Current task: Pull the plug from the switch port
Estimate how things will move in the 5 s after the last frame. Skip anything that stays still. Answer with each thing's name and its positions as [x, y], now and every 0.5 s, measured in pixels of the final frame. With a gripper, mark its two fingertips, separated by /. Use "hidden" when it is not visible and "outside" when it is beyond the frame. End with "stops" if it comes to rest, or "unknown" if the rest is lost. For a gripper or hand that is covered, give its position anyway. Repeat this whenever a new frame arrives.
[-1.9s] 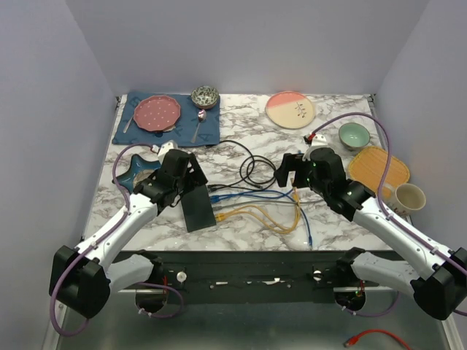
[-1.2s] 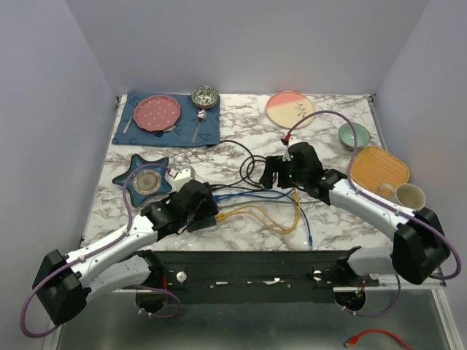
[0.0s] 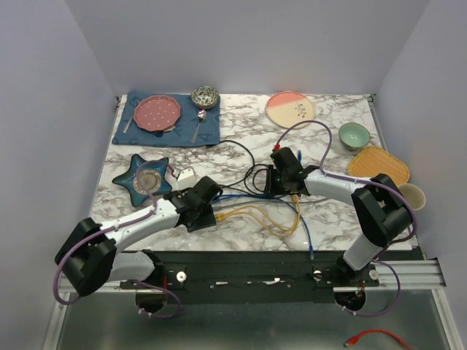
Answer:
black network switch: [197, 208] [203, 201] [203, 201] [203, 201] [207, 199] [234, 175] [249, 157] [250, 155] [250, 155] [244, 157] [243, 157]
yellow ethernet cable: [266, 219] [269, 225] [269, 225] [269, 225] [269, 225] [262, 229] [242, 221] [241, 220] [239, 220] [224, 217] [220, 216]
yellow ethernet cable: [268, 213] [269, 216] [269, 216] [269, 216] [270, 217] [268, 224] [253, 218] [252, 217] [249, 217] [232, 215] [227, 214]
grey ethernet cable: [278, 202] [283, 205] [283, 205] [283, 206] [285, 206] [290, 221] [278, 229] [275, 229] [272, 230] [257, 230] [252, 230]
blue ethernet cable: [279, 211] [281, 221] [281, 221] [281, 222] [282, 222] [277, 234] [257, 232] [256, 232] [253, 233] [233, 235] [228, 236]
blue ethernet cable: [270, 187] [277, 194] [277, 195] [277, 196] [279, 197] [289, 211] [284, 216] [283, 217] [278, 217] [263, 221] [259, 222]
coiled black cable: [252, 174] [258, 180] [261, 181] [263, 182] [269, 186] [283, 200] [288, 206] [288, 206] [282, 204] [269, 208] [266, 209]
robot's left gripper: [197, 213]/[207, 209] [205, 196]/[217, 194] [189, 214]/[189, 214] [198, 234]/[198, 234] [208, 221]/[208, 221] [226, 197]/[226, 197] [231, 169]/[232, 169] [201, 172]/[221, 169] [198, 186]/[219, 181] [196, 184]/[217, 178] [201, 179]/[221, 171]
robot's right gripper: [265, 192]/[272, 192] [270, 201]/[279, 201] [250, 156]/[258, 155] [247, 175]/[254, 174] [255, 188]/[262, 187] [267, 202]/[274, 202] [262, 203]/[269, 202] [268, 192]/[277, 192] [260, 200]/[268, 199] [241, 205]/[251, 204] [265, 174]/[273, 174]

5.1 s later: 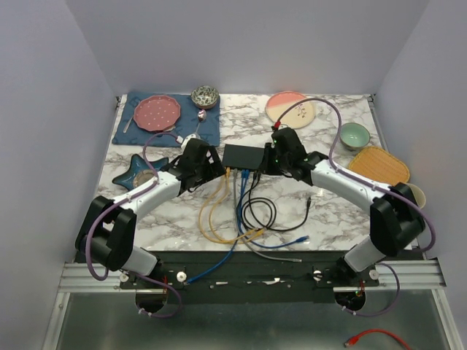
robot's left gripper: [205, 178]/[224, 170] [212, 177]/[225, 167] [217, 176]/[223, 167] [221, 173]/[225, 165] [223, 172]/[226, 166] [223, 172]/[225, 167] [223, 170]/[225, 165] [224, 168]/[225, 167] [224, 167]/[224, 167] [224, 167]/[224, 167] [221, 176]/[221, 176]
robot's right gripper: [260, 169]/[263, 169] [239, 161]/[239, 161] [229, 157]/[229, 157] [230, 163]/[230, 163] [231, 164]/[231, 164] [232, 163]/[232, 163] [232, 163]/[232, 163] [232, 163]/[232, 163] [236, 167]/[236, 167] stops

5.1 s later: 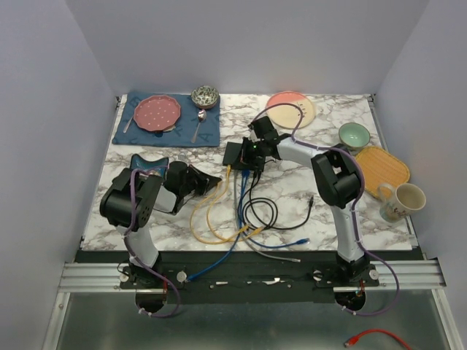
yellow ethernet cable: [211, 220] [181, 206] [178, 204] [183, 202] [187, 199] stops
robot's left gripper: [220, 178]/[220, 178] [191, 155]/[191, 155] [192, 178]/[203, 170] [207, 164]/[218, 154] [211, 146]/[222, 138] [228, 172]/[235, 165] [224, 172]/[230, 165] [227, 168]/[230, 165] [228, 168]/[230, 164] [230, 166]/[230, 166] [230, 165]/[230, 165]
robot's right gripper: [234, 167]/[234, 167] [245, 158]/[245, 158] [244, 159]/[244, 159] [241, 160]/[241, 160] [241, 161]/[241, 161] [243, 160]/[243, 160] [244, 160]/[244, 160] [243, 160]/[243, 160] [243, 160]/[243, 160] [242, 160]/[242, 160] [237, 169]/[237, 169]

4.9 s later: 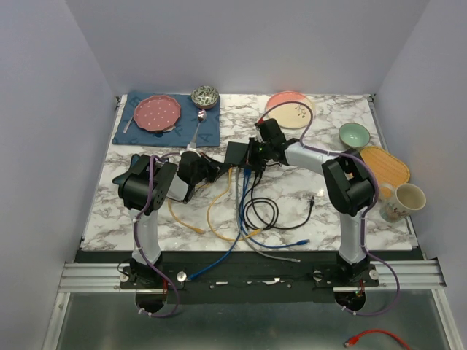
yellow ethernet cable: [225, 214] [225, 215] [223, 218] [219, 215] [218, 217] stops
robot's left gripper: [230, 165]/[230, 165] [230, 166]/[230, 166] [226, 172]/[226, 172] [193, 170]/[199, 162] [208, 163]/[218, 153] [234, 174]/[240, 168] [236, 171]/[240, 165] [237, 169]/[238, 167] [238, 167]/[238, 167] [237, 168]/[237, 168] [234, 174]/[234, 174]
robot's right gripper: [239, 167]/[239, 167] [236, 168]/[236, 168] [235, 164]/[235, 164] [244, 160]/[244, 160] [245, 160]/[245, 160] [250, 160]/[250, 160] [251, 160]/[251, 160] [250, 159]/[250, 159] [247, 163]/[247, 163] [240, 171]/[240, 171] [241, 169]/[241, 169]

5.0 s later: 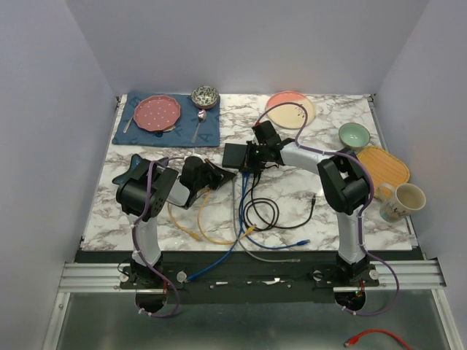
grey ethernet cable: [251, 233] [233, 225] stops
blue ethernet cable: [228, 234] [228, 234] [228, 234] [228, 234] [228, 234] [228, 234] [228, 234] [228, 234] [228, 234] [226, 236] [217, 231]
robot's left gripper: [234, 174]/[234, 174] [207, 165]/[207, 165] [189, 174]/[199, 162] [236, 171]/[242, 165] [242, 174]/[246, 169] [243, 171]/[246, 167] [243, 169]/[244, 168] [244, 168]/[244, 168] [243, 168]/[243, 168] [241, 172]/[241, 172] [208, 158]/[208, 158]
robot's right gripper: [241, 169]/[241, 169] [244, 162]/[244, 162] [246, 160]/[246, 160] [253, 157]/[253, 157] [257, 159]/[257, 159] [256, 159]/[256, 159] [256, 159]/[256, 159] [252, 165]/[252, 165] [248, 168]/[248, 168] [248, 162]/[248, 162] [252, 161]/[252, 161]

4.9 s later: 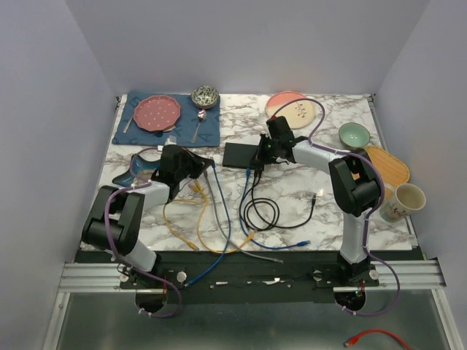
black network switch: [244, 157] [244, 157] [244, 157] [244, 157] [244, 157] [244, 157] [244, 157] [244, 157] [242, 157] [236, 159] [233, 158]
robot's left gripper: [213, 161]/[213, 161] [190, 174]/[203, 159] [242, 166]/[252, 159] [246, 172]/[251, 167] [245, 174]/[249, 169] [246, 171]/[249, 168] [248, 169]/[248, 169] [248, 169]/[248, 169] [248, 169]/[248, 169] [236, 177]/[236, 177] [245, 173]/[245, 173]

